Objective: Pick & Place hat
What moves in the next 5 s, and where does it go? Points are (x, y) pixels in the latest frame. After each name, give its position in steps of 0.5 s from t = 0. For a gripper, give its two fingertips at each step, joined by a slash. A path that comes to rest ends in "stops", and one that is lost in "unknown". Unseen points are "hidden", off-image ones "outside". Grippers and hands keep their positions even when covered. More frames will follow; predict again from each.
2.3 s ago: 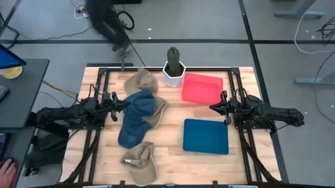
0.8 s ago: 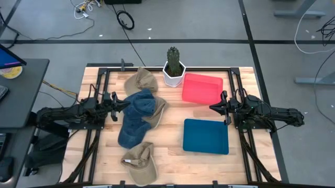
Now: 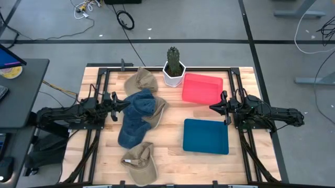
robot's left gripper: (131, 103)/(131, 103) (131, 103)/(131, 103) (131, 103)/(131, 103) (131, 103)/(131, 103) (128, 98)/(128, 98) (124, 89)/(124, 89) (120, 81)/(120, 81) (125, 81)/(125, 81) (135, 83)/(136, 83) (117, 92)/(125, 93) (120, 104)/(129, 104)
robot's right gripper: (209, 108)/(209, 107) (209, 108)/(209, 107) (209, 108)/(209, 107) (210, 107)/(210, 106) (218, 90)/(218, 90) (221, 77)/(221, 77) (212, 67)/(212, 67) (200, 76)/(200, 75) (199, 91)/(199, 89) (197, 94)/(200, 89) (192, 97)/(195, 92)

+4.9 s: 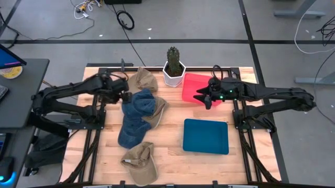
blue denim cap: (139, 104) (140, 104) (141, 105) (141, 107) (143, 106) (143, 106) (143, 106) (143, 106) (144, 106) (146, 107) (148, 107)
robot's left gripper: (117, 102)/(127, 102) (118, 109)/(127, 108) (123, 107)/(132, 106) (125, 109)/(132, 108) (128, 108)/(129, 108) (129, 108)/(129, 108) (125, 106)/(126, 106) (119, 106)/(127, 105) (124, 106)/(131, 107) (129, 111)/(136, 111) (134, 110)/(139, 110)

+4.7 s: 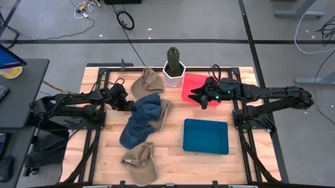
blue denim cap: (147, 108) (149, 107) (152, 104) (154, 100) (154, 95) (153, 89) (152, 83) (153, 86) (155, 89) stops
robot's left gripper: (130, 111)/(136, 111) (135, 109)/(140, 109) (139, 108)/(139, 108) (141, 101)/(141, 101) (137, 95)/(137, 95) (134, 88)/(134, 88) (134, 91)/(134, 91) (135, 93)/(134, 94) (139, 95)/(139, 95) stops
robot's right gripper: (188, 96)/(191, 91) (188, 96)/(191, 91) (188, 96)/(191, 91) (188, 94)/(191, 90) (188, 93)/(191, 89) (181, 91)/(182, 87) (172, 89)/(171, 86) (176, 88)/(169, 85) (176, 90)/(169, 87) (173, 95)/(168, 92) (174, 92)/(170, 90)

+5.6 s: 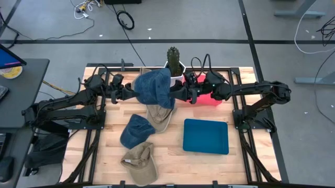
blue denim cap: (155, 89) (155, 89) (162, 98) (182, 96) (201, 89) stops
robot's right gripper: (168, 95)/(164, 91) (167, 93)/(166, 92) (171, 90)/(171, 90) (191, 86)/(191, 86) (203, 79)/(203, 79) (204, 78)/(204, 78) (205, 79)/(205, 79) (210, 79)/(210, 79) (211, 77)/(211, 77) (213, 83)/(213, 83) (214, 79)/(215, 79)

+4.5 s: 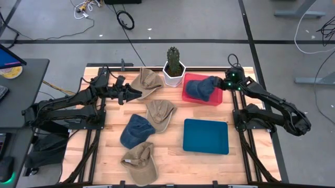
robot's left gripper: (142, 93)/(142, 96) (142, 93)/(142, 95) (142, 93)/(142, 95) (142, 92)/(142, 94) (142, 92)/(142, 94) (142, 92)/(142, 94) (142, 92)/(142, 94) (142, 94)/(142, 97) (141, 98)/(142, 99) (141, 101)/(141, 101) (134, 104)/(134, 104)
robot's right gripper: (213, 83)/(213, 83) (214, 79)/(215, 79) (214, 79)/(214, 79) (216, 89)/(216, 89) (219, 87)/(219, 87) (218, 88)/(218, 88) (213, 89)/(217, 91) (219, 85)/(224, 86) (222, 83)/(223, 83) (221, 85)/(221, 85) (219, 86)/(220, 86)

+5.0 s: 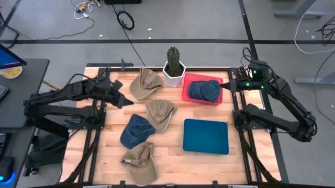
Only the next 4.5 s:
blue denim cap: (136, 132) (136, 132) (136, 132) (136, 132) (136, 132) (132, 132) (145, 124) (153, 116) (158, 110) (161, 106)
robot's left gripper: (134, 104)/(134, 104) (129, 118)/(131, 119) (127, 119)/(135, 124) (130, 120)/(134, 124) (131, 122)/(131, 123) (129, 121)/(129, 121) (141, 114)/(141, 114) (146, 106)/(146, 106) (149, 98)/(149, 98) (151, 96)/(151, 96)
robot's right gripper: (219, 86)/(220, 86) (219, 86)/(219, 86) (219, 86)/(219, 86) (219, 85)/(219, 85) (219, 85)/(219, 85) (218, 86)/(218, 86) (212, 86)/(212, 86) (199, 90)/(197, 88) (186, 91)/(184, 90) (183, 89)/(179, 88)

